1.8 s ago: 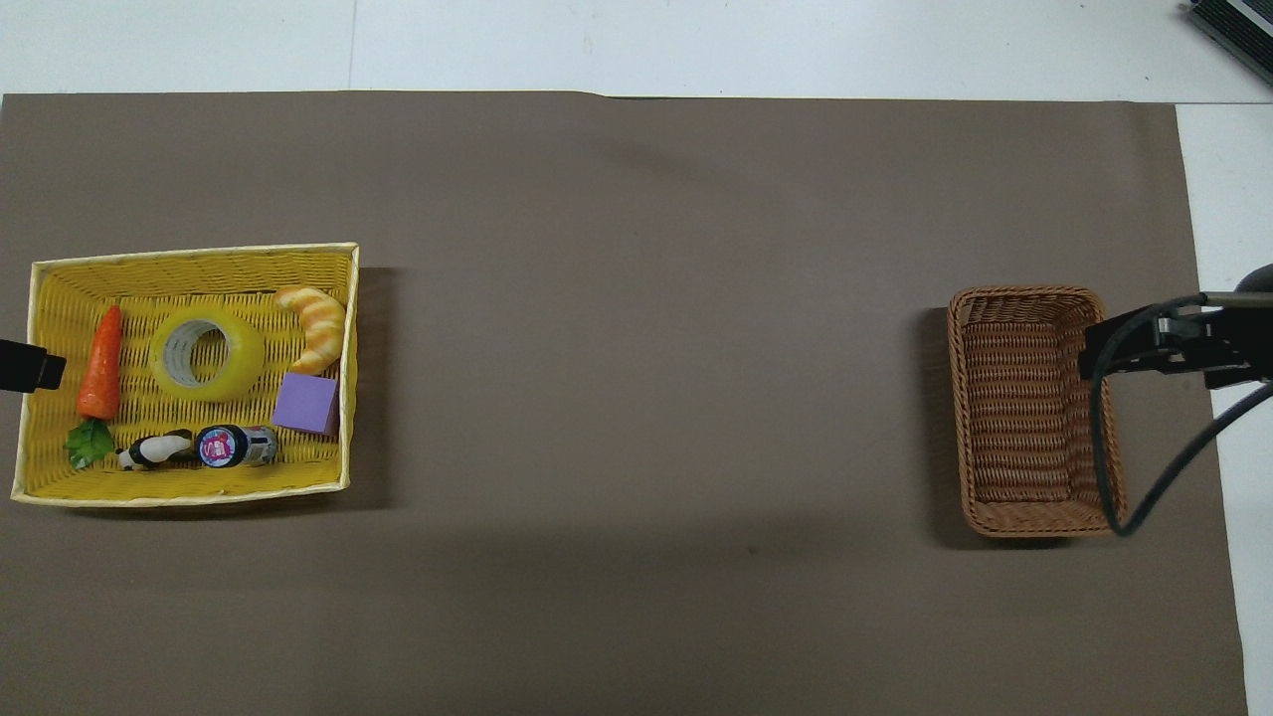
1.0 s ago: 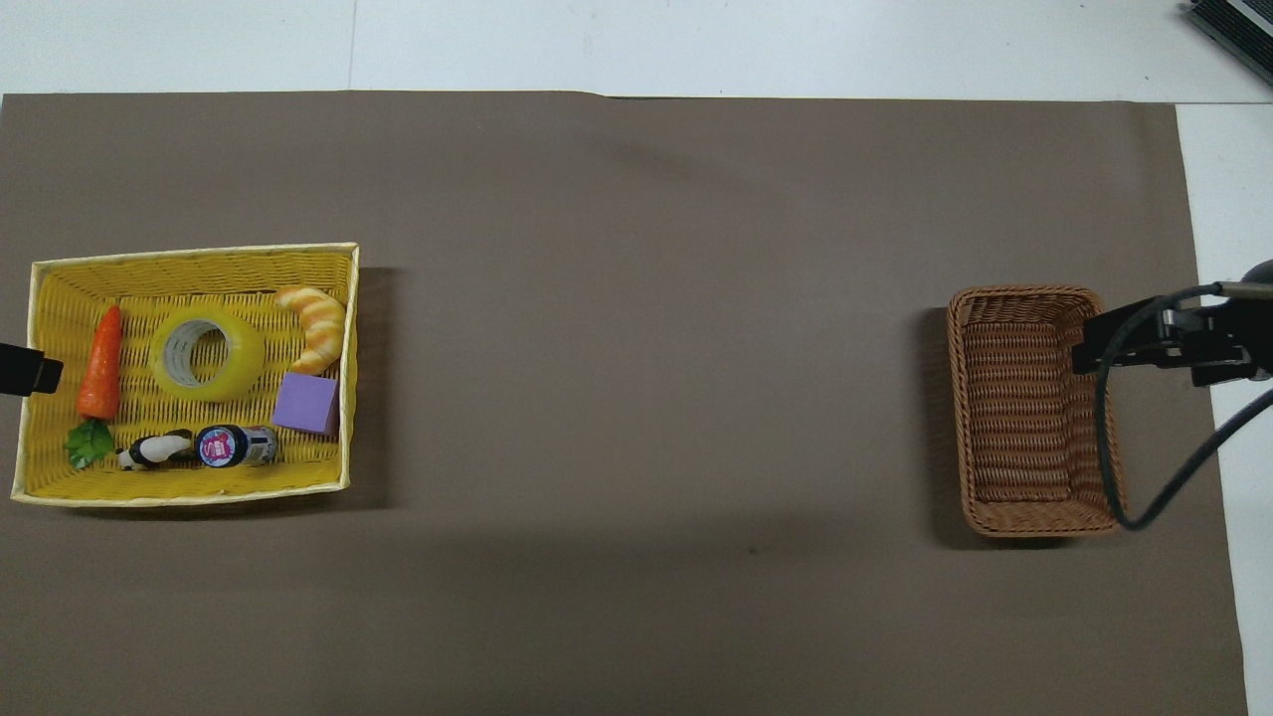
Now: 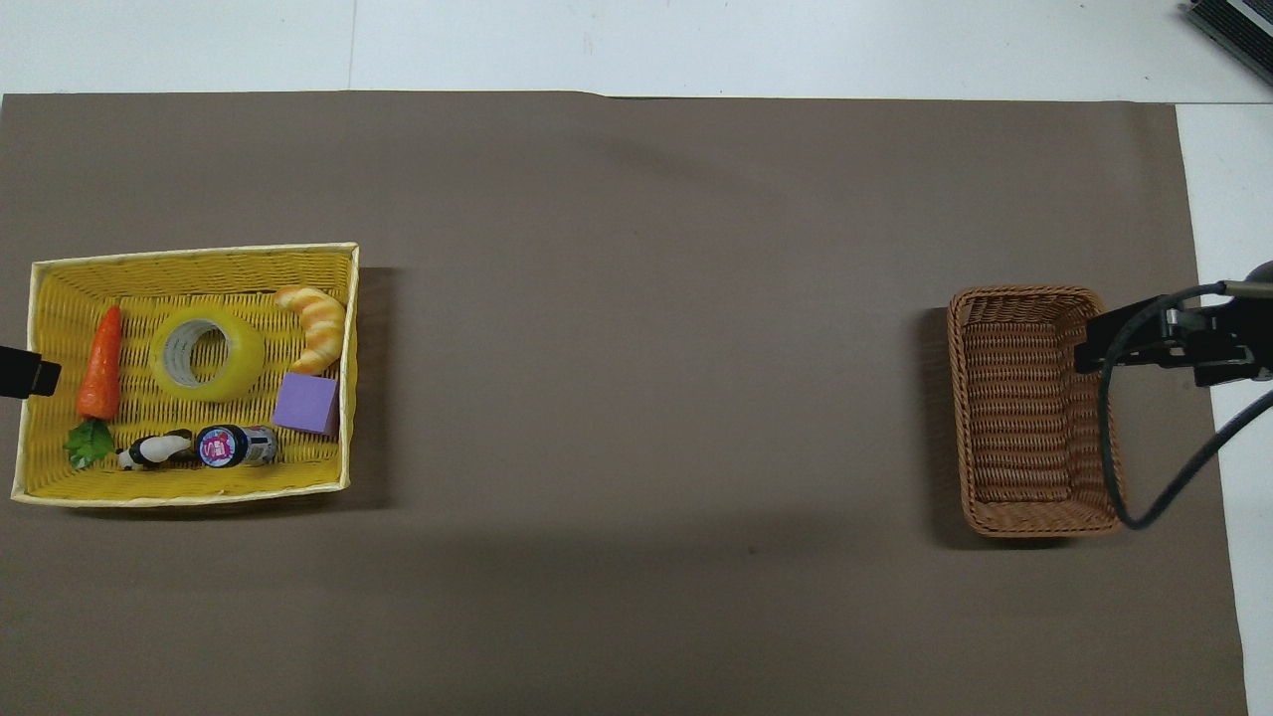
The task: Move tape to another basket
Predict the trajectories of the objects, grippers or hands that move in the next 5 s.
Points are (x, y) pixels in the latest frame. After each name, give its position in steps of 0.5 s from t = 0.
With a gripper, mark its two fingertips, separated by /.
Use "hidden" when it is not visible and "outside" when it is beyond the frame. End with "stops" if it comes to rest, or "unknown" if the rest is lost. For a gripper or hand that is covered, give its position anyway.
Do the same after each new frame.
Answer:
yellow tape roll: (207, 354) (207, 354) (207, 354) (207, 354) (207, 354) (207, 354) (207, 354) (207, 354) (202, 342) (224, 314) (320, 313)
robot's left gripper: (43, 378)/outside (34, 314)/outside (44, 313)/outside (30, 332)/outside (108, 323)/(14, 309) (175, 336)/(94, 325) (191, 348)/(116, 341) (191, 353)/(133, 349) (173, 350)/(156, 348) (160, 296)/(141, 293) (291, 301)/(273, 300)
robot's right gripper: (1197, 376)/(1085, 362) (1197, 376)/(1085, 362) (1197, 376)/(1085, 362) (1197, 376)/(1085, 362) (1197, 376)/(1085, 362) (1197, 376)/(1085, 362) (1197, 376)/(1085, 362) (1197, 376)/(1085, 362) (1197, 376)/(1085, 362) (1202, 376)/(1090, 361) (1085, 384)/(982, 380)

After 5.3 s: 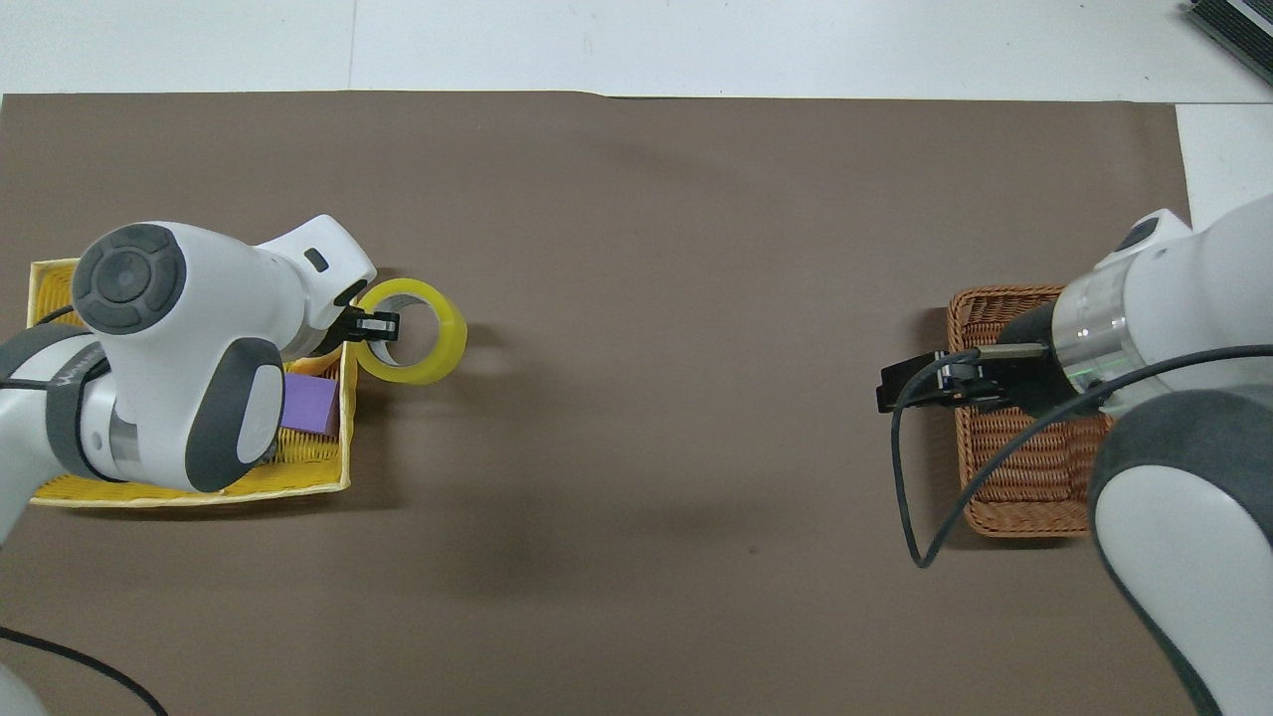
yellow tape roll: (410, 330) (511, 356) (593, 381) (608, 408) (619, 422) (623, 424) (627, 425) (627, 423) (628, 421) (643, 411) (725, 384)
robot's left gripper: (378, 328)/(360, 326) (499, 356)/(483, 356) (563, 380)/(547, 381) (579, 406)/(563, 407) (591, 419)/(574, 419) (594, 422)/(578, 422) (598, 423)/(582, 422) (603, 396)/(567, 396) (566, 347)/(493, 349) (433, 322)/(349, 318) (260, 290)/(157, 278)
robot's right gripper: (979, 403)/(889, 400) (833, 425)/(760, 415) (731, 429)/(674, 401) (702, 425)/(649, 397) (683, 432)/(633, 410) (654, 429)/(631, 419) (642, 427)/(637, 425) (642, 423)/(642, 423) (642, 424)/(642, 424) (651, 415)/(651, 415) (734, 389)/(734, 389)

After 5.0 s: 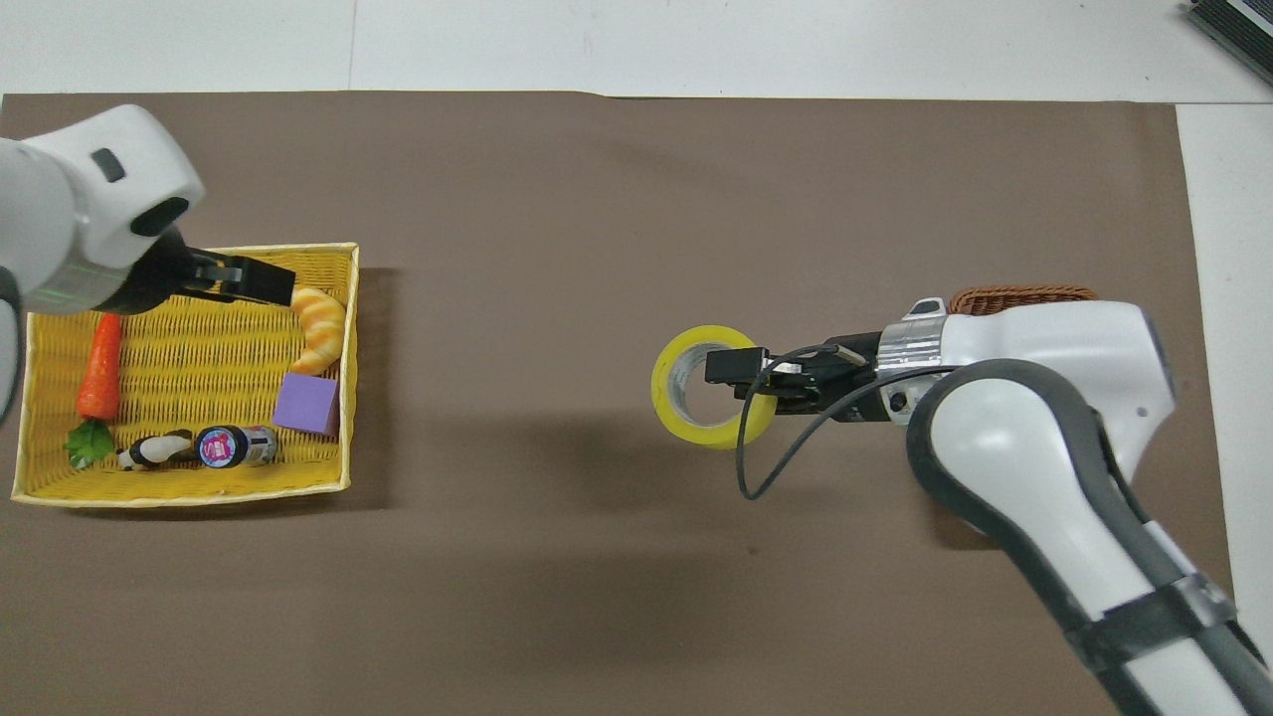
yellow tape roll: (712, 386) (853, 384) (974, 406) (1046, 422) (1061, 411) (1048, 417) (1060, 425) stops
robot's left gripper: (279, 291)/(178, 280) (88, 305)/outside (51, 321)/outside (35, 350)/outside (15, 361)/outside stops
robot's right gripper: (724, 391)/(724, 391) (859, 385)/(859, 385) (981, 413)/(981, 413) (1063, 432)/(1063, 432) (1075, 425)/(1075, 425) (1075, 433)/(1048, 433) (1126, 418)/(1056, 417) (1168, 374)/(1087, 379) (1169, 345)/(1074, 343) (1173, 349)/(1069, 346) (1208, 364)/(1096, 361)

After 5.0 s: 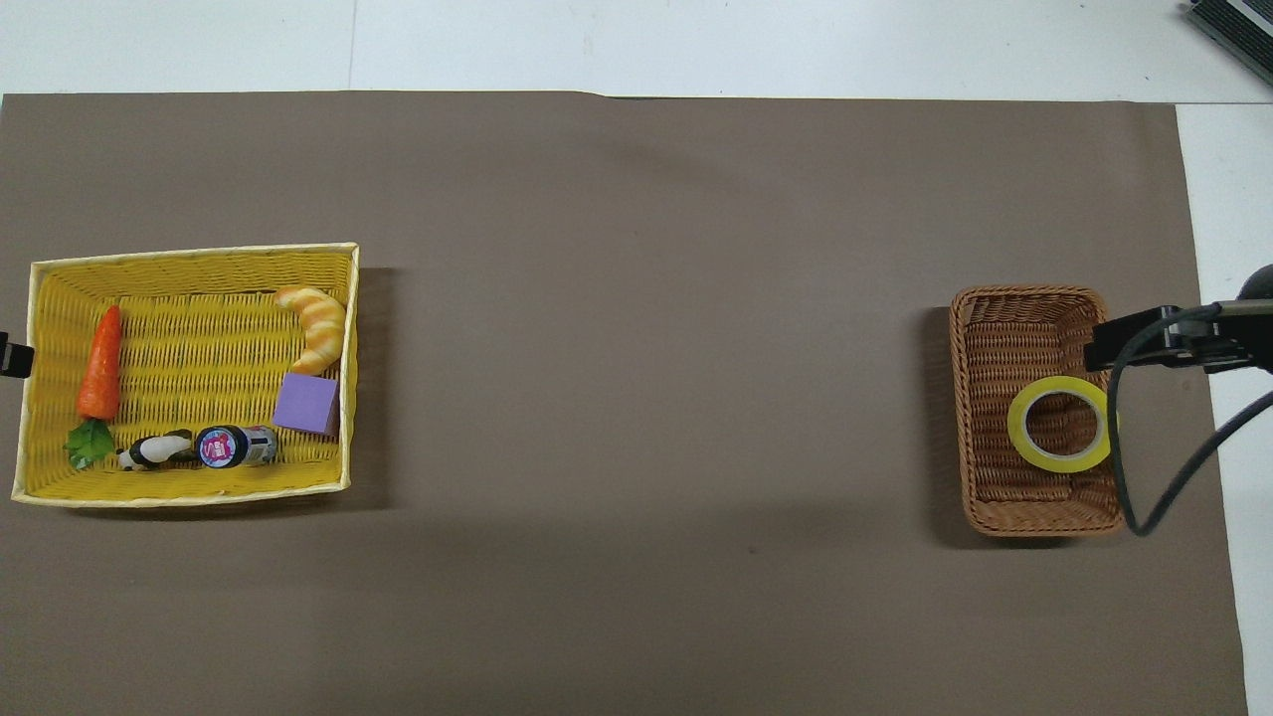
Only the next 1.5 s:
robot's right gripper: (1205, 363)/(1094, 360) (1219, 362)/(1106, 358) (1229, 384)/(1116, 379) (1237, 383)/(1122, 379)

